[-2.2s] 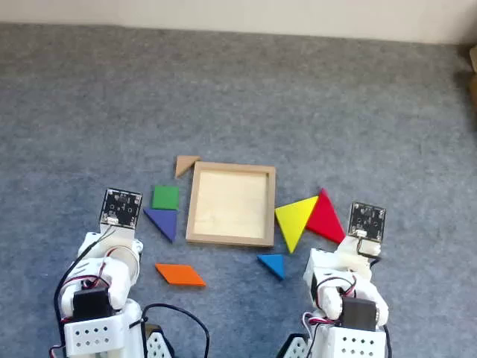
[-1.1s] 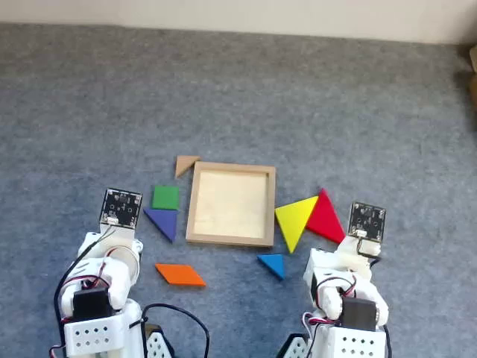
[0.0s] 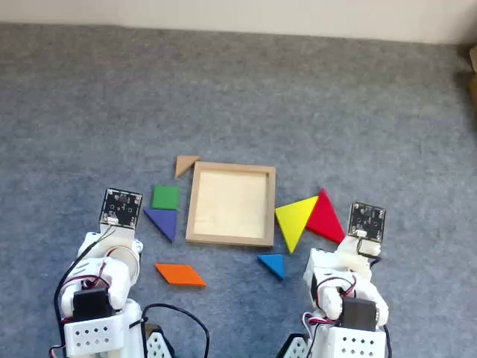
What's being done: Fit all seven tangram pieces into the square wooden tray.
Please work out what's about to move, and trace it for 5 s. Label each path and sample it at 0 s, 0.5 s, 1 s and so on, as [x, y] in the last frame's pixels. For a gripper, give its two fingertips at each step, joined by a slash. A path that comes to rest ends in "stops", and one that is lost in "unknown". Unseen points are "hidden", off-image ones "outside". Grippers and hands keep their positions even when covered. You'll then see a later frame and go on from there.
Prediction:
large red triangle: [326, 220] [326, 220] [326, 220] [326, 220] [326, 220] [332, 221] [338, 223] [339, 223] stops
large yellow triangle: [294, 219] [294, 219] [294, 219] [294, 219] [296, 215] [297, 209] stops
right gripper: [328, 259]/[334, 261] [329, 222]/[335, 221] [325, 215]/[331, 215] [320, 209]/[327, 209] [311, 216]/[330, 213] [316, 222]/[345, 214] [320, 230]/[352, 215] [319, 233]/[351, 213] [320, 233]/[350, 213] [324, 233]/[350, 213] [329, 232]/[350, 214]

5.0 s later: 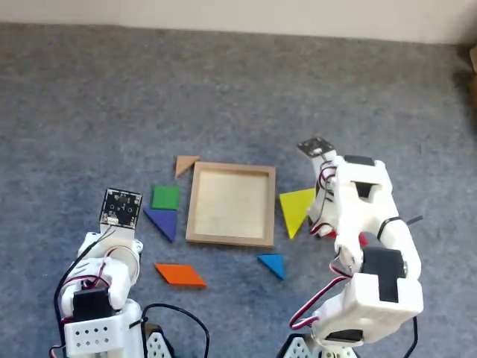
large red triangle: [343, 223] [353, 219] [324, 211] [284, 206] [267, 199] [259, 198] [255, 202] stops
right gripper: [329, 232]/[350, 214] [340, 226]/[361, 210] [311, 218]/[333, 203] [269, 212]/[294, 201] [252, 203]/[278, 196] [244, 201]/[269, 196] [243, 201]/[274, 195] [243, 204]/[274, 192] [243, 210]/[273, 196] [251, 206]/[281, 196] [285, 198]/[317, 197]

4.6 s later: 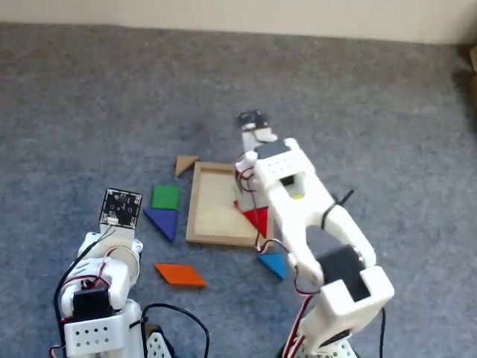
large yellow triangle: [297, 207] [297, 207] [298, 207] [299, 207] [299, 207] [299, 207] [299, 208] [297, 213] [298, 215] stops
right gripper: [252, 206]/[282, 196] [293, 196]/[326, 198] [287, 200]/[321, 203] [282, 203]/[317, 207] [281, 199]/[316, 206] [281, 194]/[316, 204] [281, 192]/[315, 204] [284, 195]/[313, 210] [287, 197]/[318, 207] [290, 198]/[323, 203] [288, 203]/[324, 204]

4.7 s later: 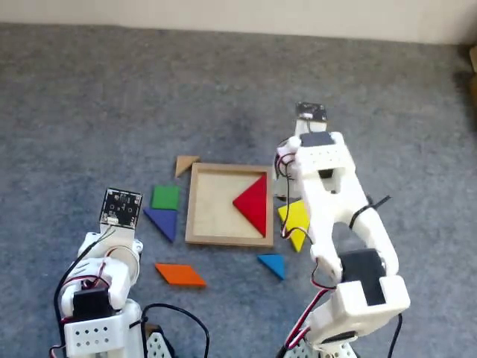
large yellow triangle: [299, 218] [301, 217] [302, 216] [303, 214] [304, 213] [305, 211] [305, 211] [306, 208] [306, 208] [304, 212] [304, 214]
right gripper: [291, 198]/[325, 201] [286, 207]/[323, 206] [280, 215]/[320, 210] [282, 214]/[322, 206] [285, 209]/[324, 200] [288, 205]/[326, 194] [285, 210]/[323, 195] [285, 214]/[321, 201] [287, 211]/[317, 201] [287, 209]/[319, 200] [288, 213]/[319, 202]

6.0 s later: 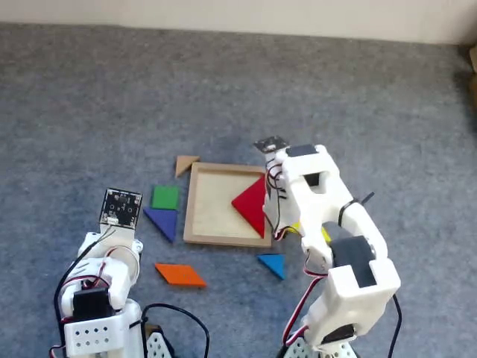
large yellow triangle: [307, 218] [307, 218] [306, 219] [307, 218] [309, 215] [293, 209] hidden hidden hidden hidden [229, 184]
right gripper: [287, 228]/[319, 207] [287, 228]/[317, 208] [288, 227]/[315, 209] [291, 227]/[315, 209] [294, 223]/[316, 206] [280, 219]/[299, 200] [259, 216]/[271, 193] [242, 211]/[247, 186] [235, 205]/[238, 181] [233, 198]/[240, 174] [239, 197]/[257, 174]

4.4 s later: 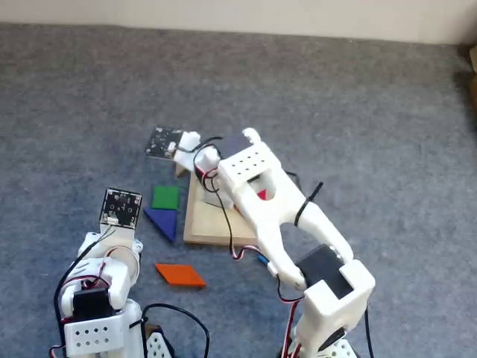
small light blue triangle: [274, 263] [274, 263] [274, 263] [274, 263] [274, 263] [274, 263] hidden hidden hidden [272, 260] [280, 246]
right gripper: [231, 198]/[236, 174] [238, 197]/[256, 174] [241, 198]/[260, 177] [260, 197]/[279, 175] [274, 219]/[294, 199] [274, 267]/[294, 246] [267, 278]/[287, 258] [265, 276]/[282, 260] [265, 275]/[278, 261] [268, 268]/[280, 256] [276, 253]/[287, 242]

